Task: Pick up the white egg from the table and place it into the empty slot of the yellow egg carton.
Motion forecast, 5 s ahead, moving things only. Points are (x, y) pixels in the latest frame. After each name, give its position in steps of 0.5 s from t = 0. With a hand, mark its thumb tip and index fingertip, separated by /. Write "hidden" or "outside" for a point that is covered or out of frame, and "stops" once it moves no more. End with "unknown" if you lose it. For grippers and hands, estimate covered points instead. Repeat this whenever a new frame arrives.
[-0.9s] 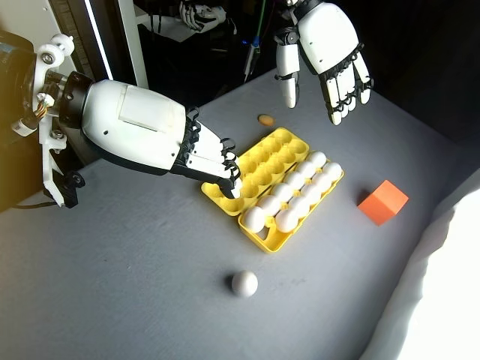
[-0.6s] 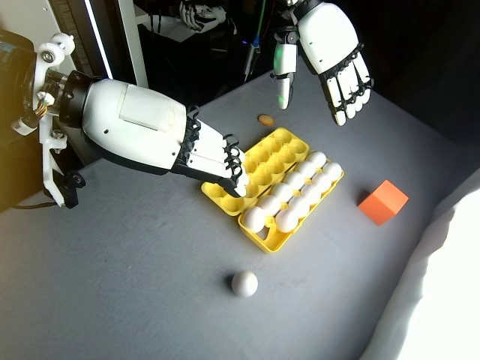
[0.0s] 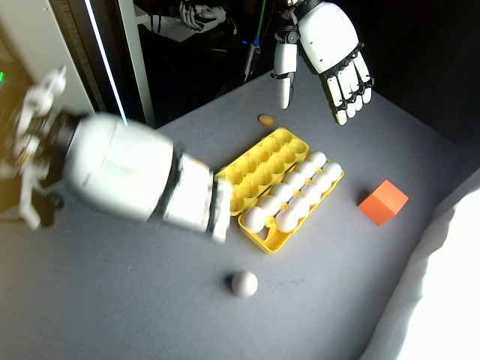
left white robot hand: (176, 187)/(227, 187) (193, 246)/(251, 251) (228, 263)/(284, 275) (250, 255)/(302, 267) (244, 264)/(296, 278) (239, 274)/(289, 293) (237, 281)/(277, 299) (237, 281)/(269, 296) (236, 281)/(260, 293) (248, 263)/(272, 274) (259, 245)/(284, 255)

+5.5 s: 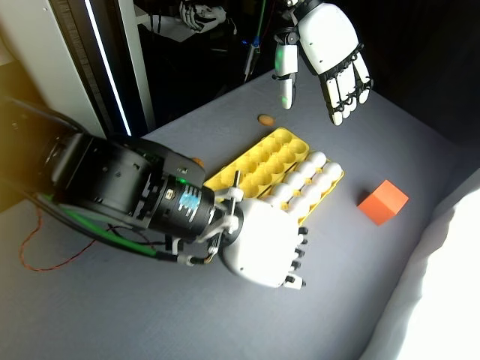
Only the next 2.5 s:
left white robot hand: (270, 227)/(295, 236) (269, 224)/(294, 228) (267, 224)/(292, 226) (265, 224)/(293, 227) (263, 223)/(302, 232) (245, 219)/(291, 220)

